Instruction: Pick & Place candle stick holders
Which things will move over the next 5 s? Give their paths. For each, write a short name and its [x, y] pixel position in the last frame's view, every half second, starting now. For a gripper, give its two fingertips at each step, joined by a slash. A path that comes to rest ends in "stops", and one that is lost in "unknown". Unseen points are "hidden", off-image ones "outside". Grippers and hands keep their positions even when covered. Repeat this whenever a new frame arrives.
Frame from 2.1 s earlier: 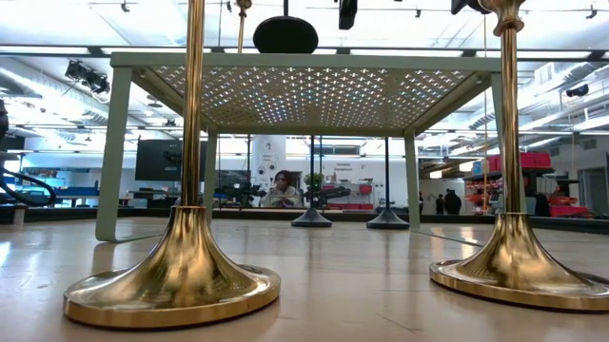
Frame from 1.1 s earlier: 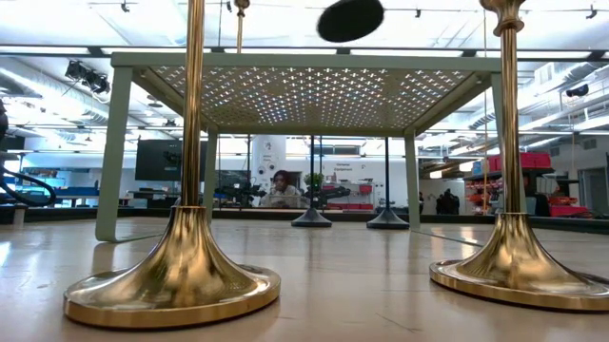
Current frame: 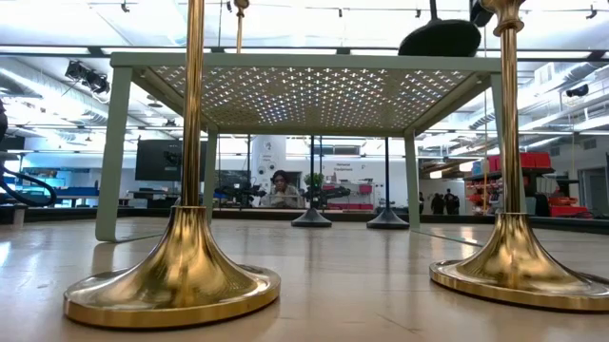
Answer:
black candlestick holder: [438, 33] [427, 38] [428, 40] [422, 42] stops
robot's right gripper: outside outside outside outside outside outside outside [445, 10]/[452, 21] [476, 51]/[476, 64] [469, 54]/[472, 64] [446, 74]/[447, 83]

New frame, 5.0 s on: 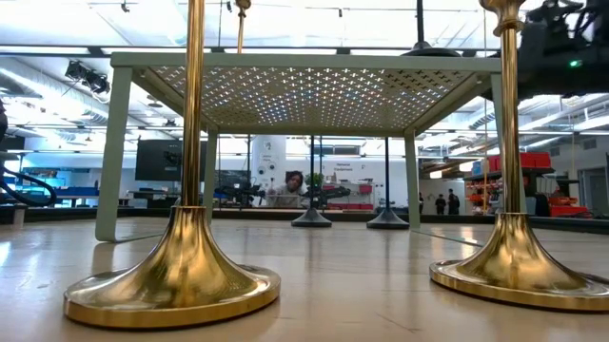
black candlestick holder: [387, 182] [387, 182] [387, 182] [387, 182] [387, 182] [387, 182] [386, 180] [385, 175] [383, 150] [382, 92] [379, 55]
robot's right gripper: [446, 74]/[447, 83] [439, 91]/[438, 102] [432, 113]/[431, 123] [407, 123]/[406, 135] [396, 123]/[394, 134] [377, 128]/[376, 139] [369, 136]/[369, 139] [369, 139]/[369, 139] [373, 111]/[373, 111] [367, 59]/[367, 60] outside

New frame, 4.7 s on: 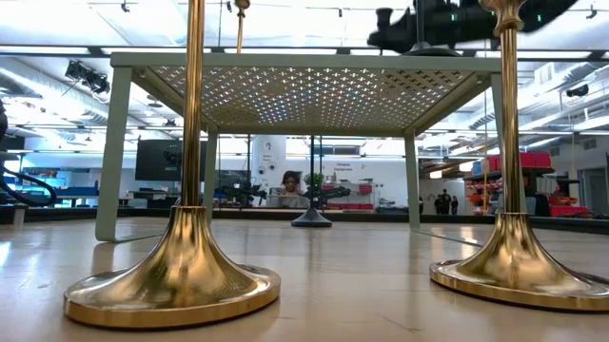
black candlestick holder: [382, 72] [377, 46] [377, 31] [356, 28] [339, 18] [332, 11] [323, 12] [319, 12] [318, 11] [317, 9] [315, 7]
robot's right gripper: [367, 36]/[367, 37] outside outside outside outside outside outside outside outside outside outside

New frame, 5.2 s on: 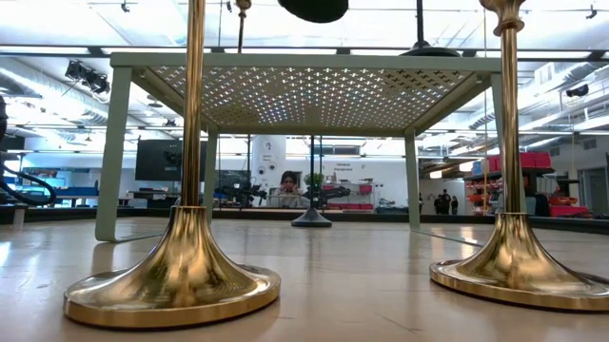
black candlestick holder: [314, 6] [310, 7] [307, 10] [305, 14] [306, 19] [320, 30] [329, 37] [326, 39] [315, 38] [312, 39] [309, 40]

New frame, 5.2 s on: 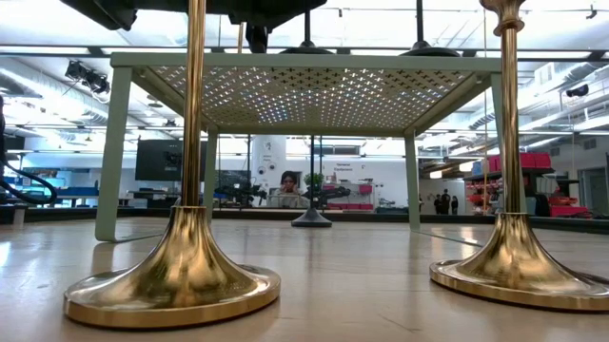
robot's left gripper: outside outside outside outside outside [246, 16]/[249, 6] [204, 46]/[208, 43] [202, 83]/[212, 87] [222, 105]/[232, 106] [236, 103]/[243, 100] [259, 112]/[264, 108]

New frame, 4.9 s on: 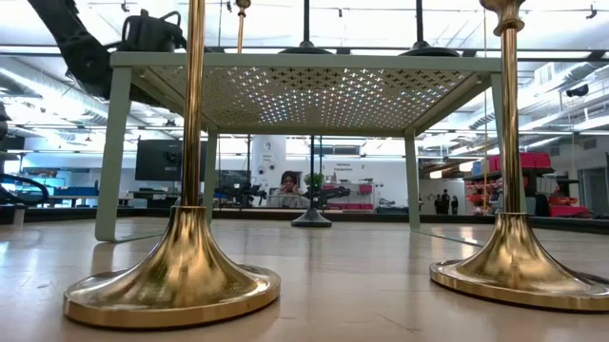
robot's left gripper: [256, 114]/[261, 110] [269, 108]/[272, 103] [285, 113]/[286, 108] [298, 113]/[299, 107] [310, 122]/[310, 115] [316, 117]/[316, 110] [319, 114]/[320, 107] [321, 123]/[322, 116] [321, 122]/[322, 118] [320, 122]/[321, 119] [314, 114]/[314, 110]

